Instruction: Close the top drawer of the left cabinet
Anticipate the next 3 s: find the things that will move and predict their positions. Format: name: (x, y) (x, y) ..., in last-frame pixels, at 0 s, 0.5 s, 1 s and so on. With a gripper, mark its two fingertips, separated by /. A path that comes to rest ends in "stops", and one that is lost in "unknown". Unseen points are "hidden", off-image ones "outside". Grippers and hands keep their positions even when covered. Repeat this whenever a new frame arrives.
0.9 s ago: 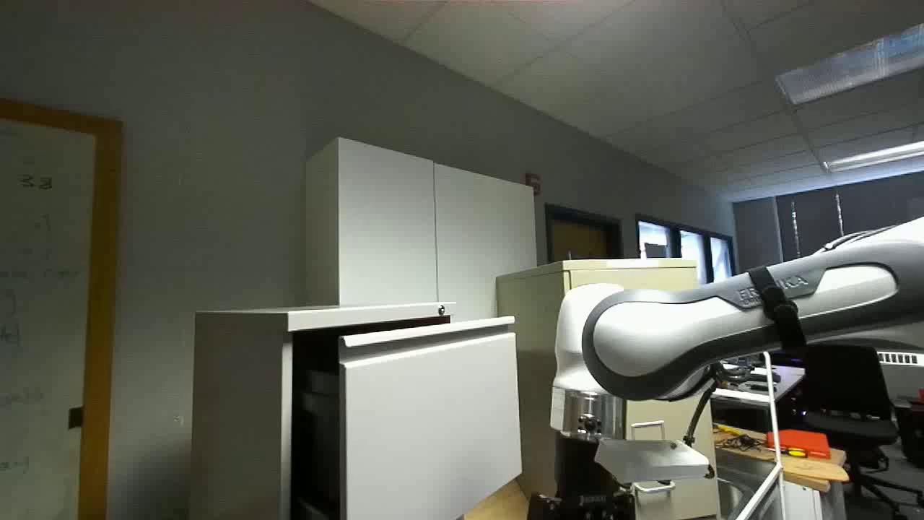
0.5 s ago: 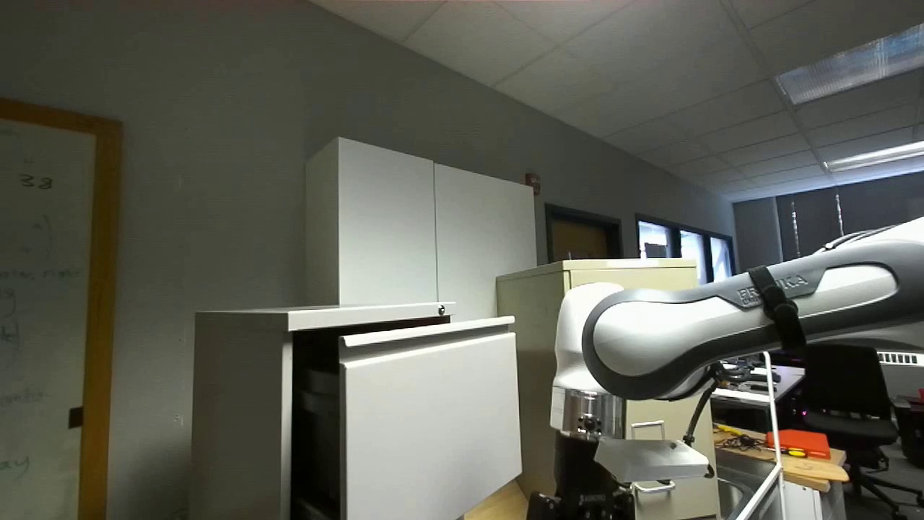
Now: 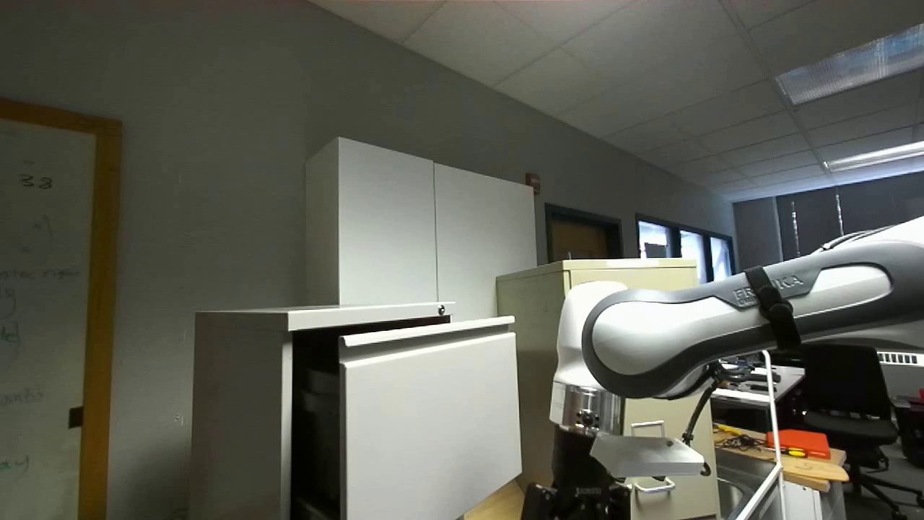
white cabinet drawer: (413, 425) (413, 425) (413, 425) (413, 425) (407, 422) (395, 418) (387, 416)
gripper: outside (552, 514)/(508, 510) (496, 427)/(484, 424) (474, 367)/(472, 366) (461, 356)/(459, 355) (435, 366)/(434, 365) (412, 369)/(410, 367)

